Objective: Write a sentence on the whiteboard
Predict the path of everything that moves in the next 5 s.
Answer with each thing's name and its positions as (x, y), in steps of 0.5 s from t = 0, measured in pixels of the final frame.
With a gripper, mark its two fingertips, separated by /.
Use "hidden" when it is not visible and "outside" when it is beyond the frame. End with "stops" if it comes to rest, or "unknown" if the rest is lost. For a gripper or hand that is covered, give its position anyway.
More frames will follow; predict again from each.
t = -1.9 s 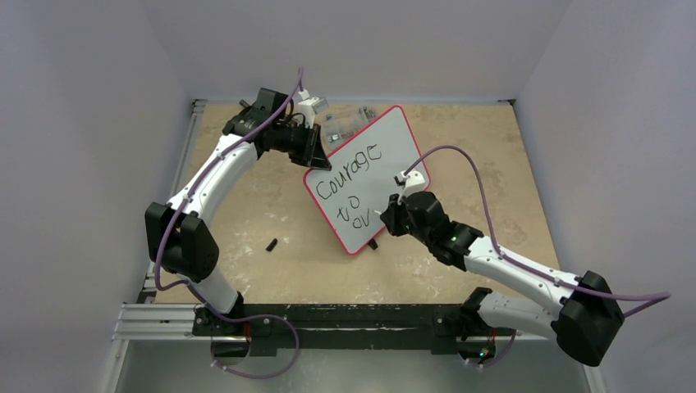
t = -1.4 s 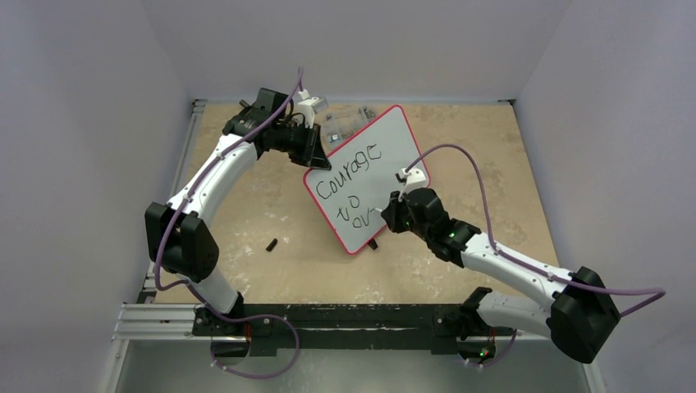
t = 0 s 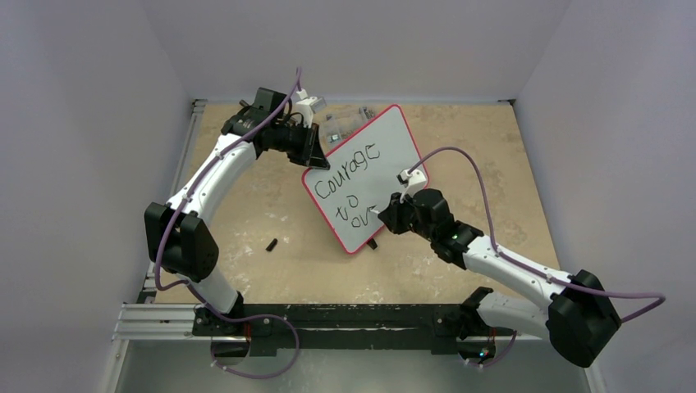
white marker: (385, 215) (387, 219) (392, 222) (394, 208) (392, 208) (395, 214) (394, 213) (394, 202) (401, 193) stops
robot's right gripper: (381, 215)/(383, 214) (382, 217)/(384, 216) (388, 220)/(390, 220) (390, 207)/(392, 206) (388, 206)/(390, 206) (390, 213)/(393, 213) (390, 213)/(393, 212) (389, 200)/(391, 199) (397, 191)/(399, 191) (399, 192)/(402, 192) (398, 198)/(401, 198)

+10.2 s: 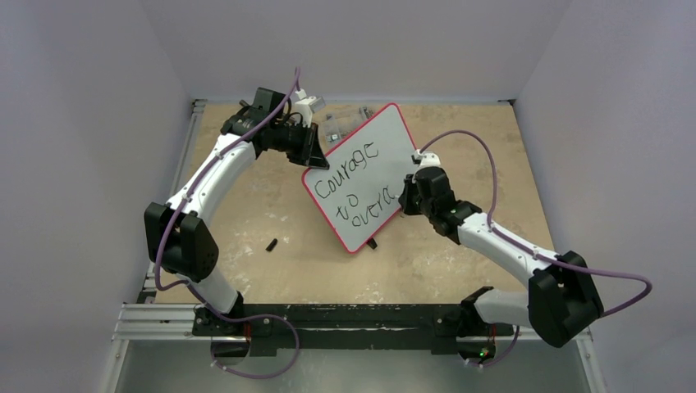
white marker: (407, 199) (402, 193) (406, 189) (407, 183) (409, 187) (410, 188) (411, 182) (413, 178) (413, 178) (413, 174) (417, 174)
robot's right gripper: (402, 199)/(404, 199) (397, 188)/(400, 188) (402, 187)/(405, 187) (404, 184)/(406, 184) (403, 182)/(405, 182) (406, 193)/(409, 193) (403, 179)/(406, 179) (407, 175)/(409, 175) (411, 188)/(413, 189) (408, 171)/(410, 171) (412, 173)/(414, 173)

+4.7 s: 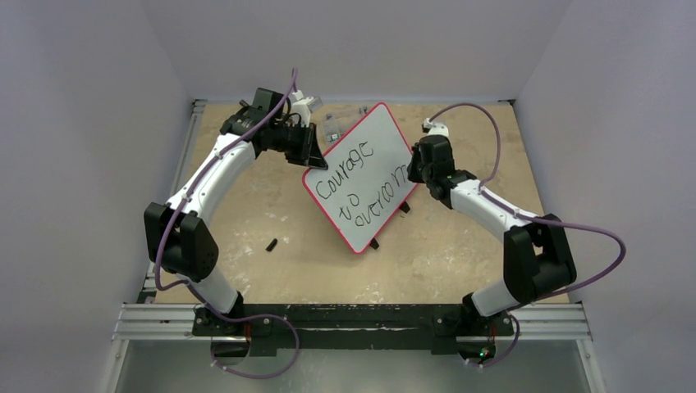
white marker: (414, 168) (419, 179) (424, 175) (423, 171) (423, 170) (423, 169) (423, 168) (423, 171) (424, 172) (429, 167) (441, 164)
robot's right gripper: (410, 168)/(412, 169) (414, 179)/(416, 179) (422, 173)/(424, 173) (421, 170)/(424, 170) (420, 169)/(423, 169) (420, 165)/(422, 166) (419, 166)/(421, 166) (418, 173)/(420, 173) (420, 173)/(423, 173) (425, 167)/(427, 167) (437, 161)/(440, 161)

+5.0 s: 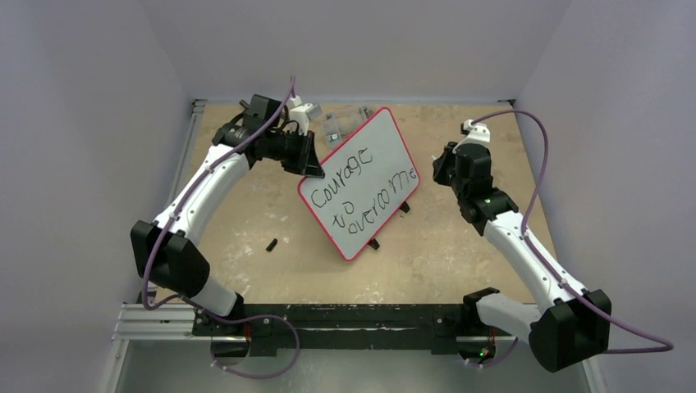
white marker: (442, 164) (442, 171) (442, 173) (442, 176) stops
robot's left gripper: (322, 173)/(323, 174) (318, 180)/(320, 181) (315, 180)/(317, 180) (303, 188)/(310, 191) (295, 184)/(312, 190) (269, 196)/(293, 201) (248, 233)/(273, 227) (259, 238)/(281, 232) (269, 243)/(286, 237) (277, 249)/(289, 244) (271, 256)/(288, 251)
robot's right gripper: (437, 162)/(440, 163) (437, 169)/(439, 170) (437, 171)/(440, 172) (437, 174)/(440, 174) stops

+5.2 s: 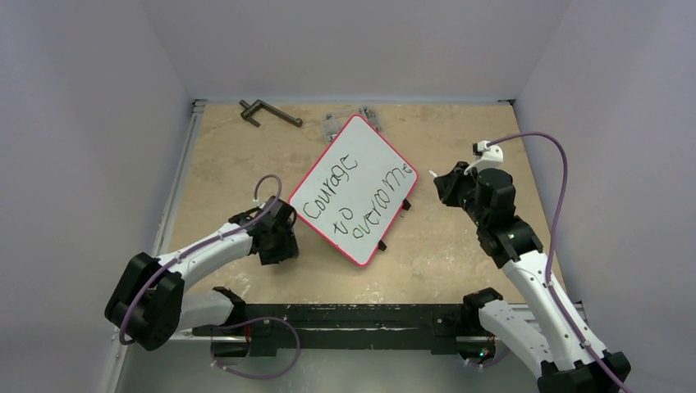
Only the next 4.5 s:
white marker: (442, 180) (441, 181) (440, 182) (440, 183) (438, 183) (425, 185) (402, 192) (387, 204) (372, 219) (363, 223)
black marker cap: hidden hidden (290, 256) (294, 258) (295, 261) (289, 261) (294, 239) (311, 224) (329, 222) (332, 223)
robot's left gripper: (278, 261)/(295, 256) (283, 264)/(300, 260) (279, 254)/(297, 254) (292, 256)/(300, 255) (296, 257)/(298, 257) (287, 259)/(289, 259) (288, 231)/(290, 231) (311, 220)/(312, 222) (328, 219)/(328, 221) (331, 220)/(331, 222)
robot's right gripper: (438, 179)/(441, 179) (437, 180)/(440, 180) (437, 180)/(440, 180) (437, 181)/(440, 181) (435, 181)/(438, 181) (419, 183)/(422, 183) (398, 191)/(399, 190) (387, 202)/(388, 200) (367, 222)/(367, 220) (359, 224)/(360, 223)

